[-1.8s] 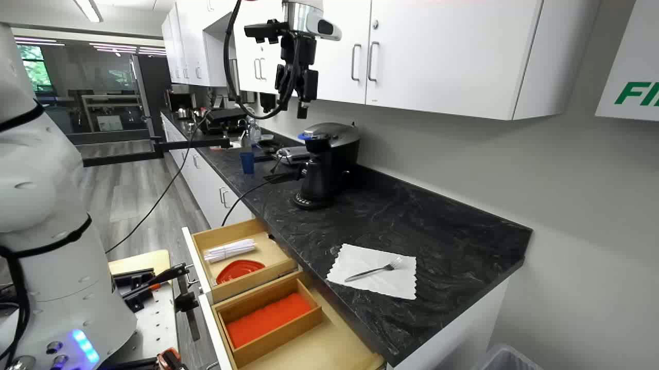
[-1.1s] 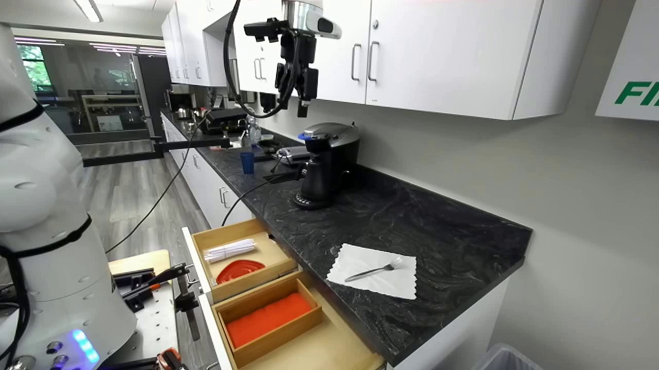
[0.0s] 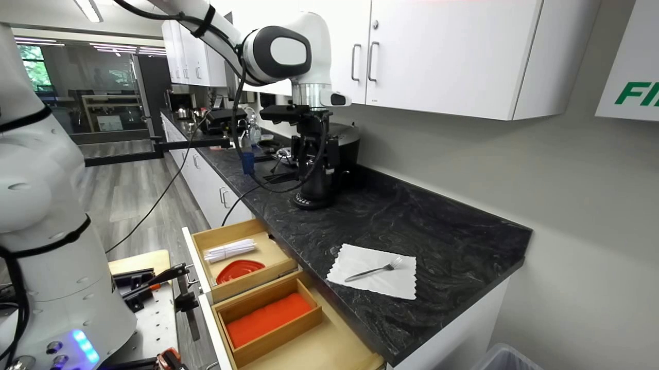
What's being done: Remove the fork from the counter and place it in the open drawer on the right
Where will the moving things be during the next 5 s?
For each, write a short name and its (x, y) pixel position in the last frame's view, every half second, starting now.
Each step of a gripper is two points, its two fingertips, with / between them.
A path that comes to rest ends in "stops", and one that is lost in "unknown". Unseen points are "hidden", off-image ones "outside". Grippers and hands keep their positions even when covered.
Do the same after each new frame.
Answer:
gripper: (328, 183)/(305, 177) (327, 185)/(305, 178) (342, 194)/(320, 190) (359, 241)/(342, 229) (359, 237)/(346, 224) (344, 233)/(331, 223) (344, 234)/(331, 224) (352, 252)/(338, 238) (373, 270)/(358, 255) (390, 270)/(376, 255) (392, 272)/(377, 256)

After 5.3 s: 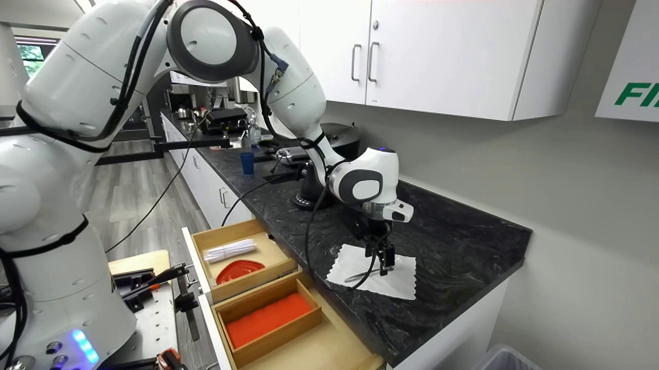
silver fork: (375, 270) (375, 270) (375, 270) (375, 270) (375, 270) (376, 269) (377, 262) (369, 254) (354, 249) (336, 246) (311, 247)
gripper: (385, 274)/(371, 257) (382, 278)/(367, 261) (385, 279)/(370, 262) (384, 277)/(373, 265) (380, 274)/(376, 271) (380, 274)/(379, 273) (384, 265)/(383, 263) (374, 258)/(373, 256) (358, 255)/(357, 254) (342, 240)/(341, 239) (317, 247)/(315, 246)

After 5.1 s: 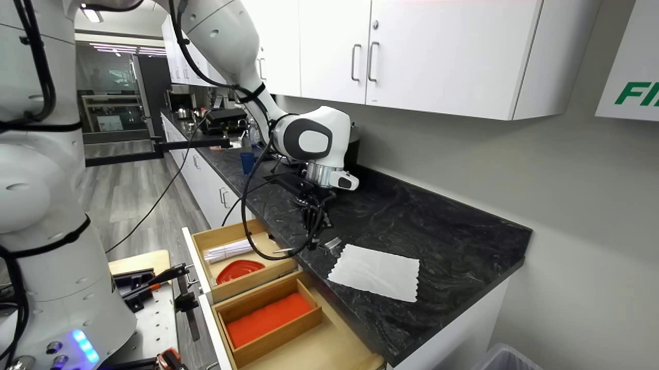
silver fork: (308, 248) (298, 258) (295, 263) (293, 264) (278, 268) (268, 273) (260, 278) (257, 279) stops
gripper: (313, 249)/(312, 248) (303, 262)/(302, 261) (298, 267)/(297, 266) (300, 266)/(299, 265) (285, 271)/(283, 270) (264, 276)/(263, 274) (264, 281)/(262, 280) (266, 282)/(265, 281) (266, 282)/(265, 281) (258, 281)/(257, 280) (255, 277)/(254, 275)

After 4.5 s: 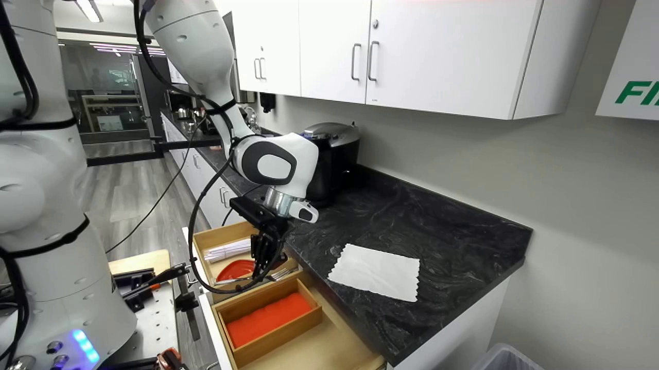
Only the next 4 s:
silver fork: (252, 279) (253, 277) (254, 275) (256, 275) (259, 275) (261, 276) (264, 297) (271, 330) (271, 330)
gripper: (259, 281)/(258, 280) (254, 277)/(253, 276) (259, 276)/(258, 274) (263, 276)/(262, 275) (267, 276)/(266, 275) (266, 277)/(265, 276) (268, 278)/(266, 274) (274, 284)/(265, 270) (276, 286)/(263, 266)

